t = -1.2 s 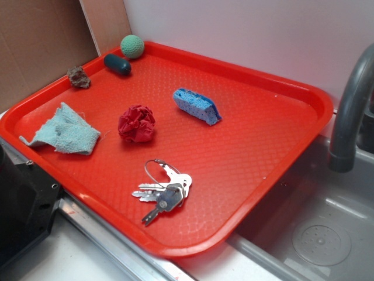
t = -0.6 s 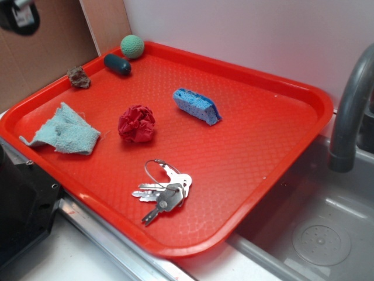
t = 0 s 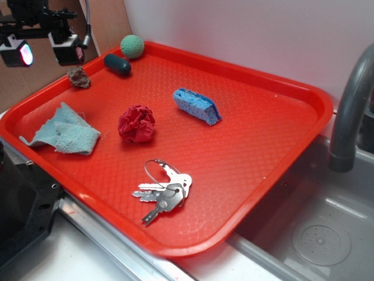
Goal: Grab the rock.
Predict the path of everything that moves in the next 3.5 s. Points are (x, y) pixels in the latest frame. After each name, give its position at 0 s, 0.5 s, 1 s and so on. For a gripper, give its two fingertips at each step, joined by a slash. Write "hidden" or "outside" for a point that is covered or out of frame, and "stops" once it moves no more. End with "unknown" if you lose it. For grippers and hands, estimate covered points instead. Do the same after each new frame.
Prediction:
brown rock: (79, 78) (79, 78) (79, 78) (79, 78) (79, 78) (78, 79) (76, 80) (70, 64)
robot's right gripper: (31, 63)/(73, 62) (34, 61)/(76, 60) (67, 72)/(104, 64) (61, 72)/(98, 66) (49, 75)/(87, 68) (60, 80)/(97, 73) (72, 77)/(97, 74) (64, 52)/(89, 51)

